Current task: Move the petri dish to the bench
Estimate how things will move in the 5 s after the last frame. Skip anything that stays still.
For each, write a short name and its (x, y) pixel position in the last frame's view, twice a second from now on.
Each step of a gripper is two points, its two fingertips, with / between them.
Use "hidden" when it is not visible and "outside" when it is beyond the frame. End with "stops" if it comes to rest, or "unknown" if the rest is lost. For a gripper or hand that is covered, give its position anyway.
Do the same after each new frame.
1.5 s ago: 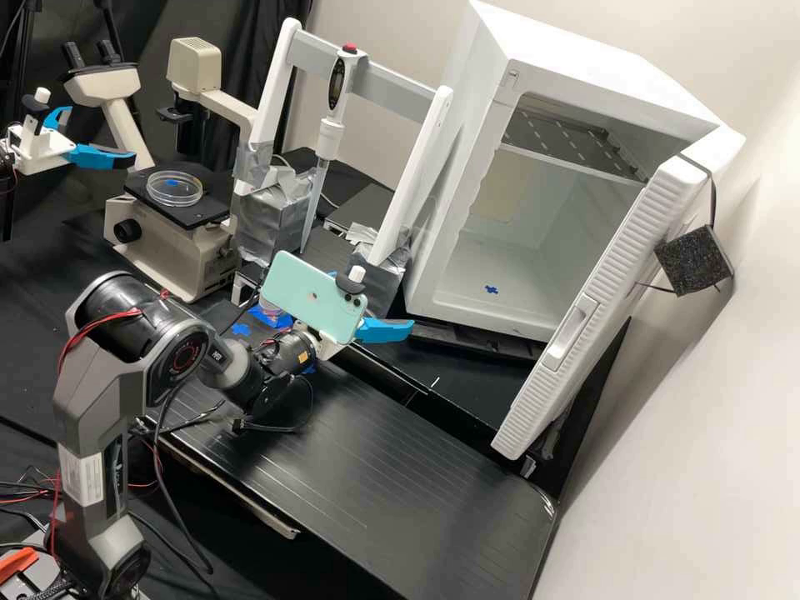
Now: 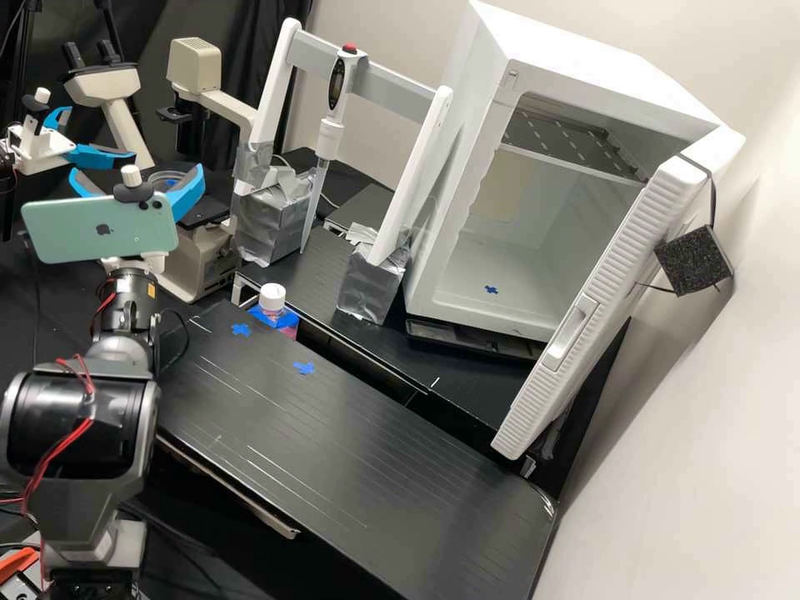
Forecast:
robot's right gripper: (198, 173)/(94, 172) (183, 152)/(88, 155) (203, 154)/(115, 152) (208, 174)/(126, 164) (217, 191)/(138, 175) (212, 186)/(164, 177) (214, 189)/(166, 180) (214, 189)/(167, 182) (215, 196)/(167, 187) (218, 187)/(169, 174) (204, 179)/(150, 172)

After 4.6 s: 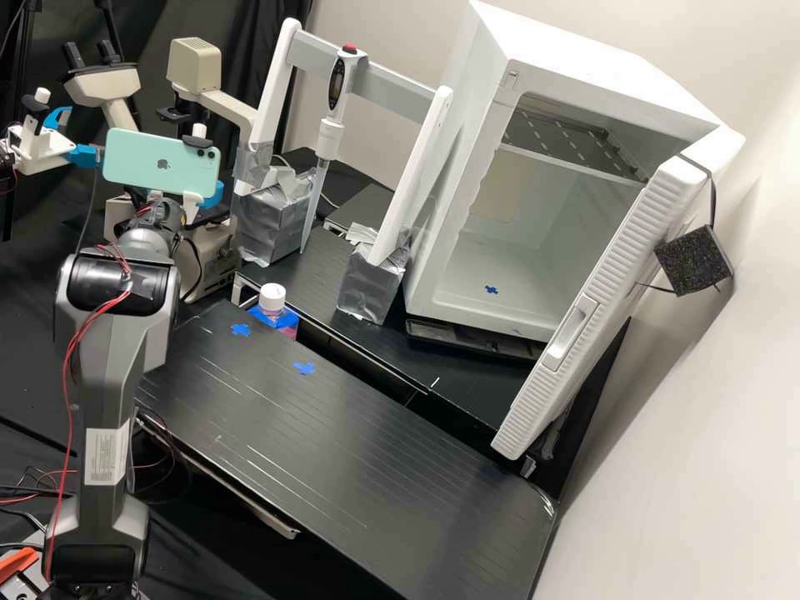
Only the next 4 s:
clear petri dish: (188, 183) (168, 187) (182, 226) (210, 264) (241, 286) (295, 325) (310, 362) stops
robot's right gripper: (218, 183)/(168, 170) (197, 187)/(143, 182) (213, 227)/(156, 221) (239, 265)/(182, 255) (273, 299)/(217, 286) (325, 337)/(273, 317) (339, 382)/(290, 358) (349, 392)/(270, 351) (357, 345)/(275, 309)

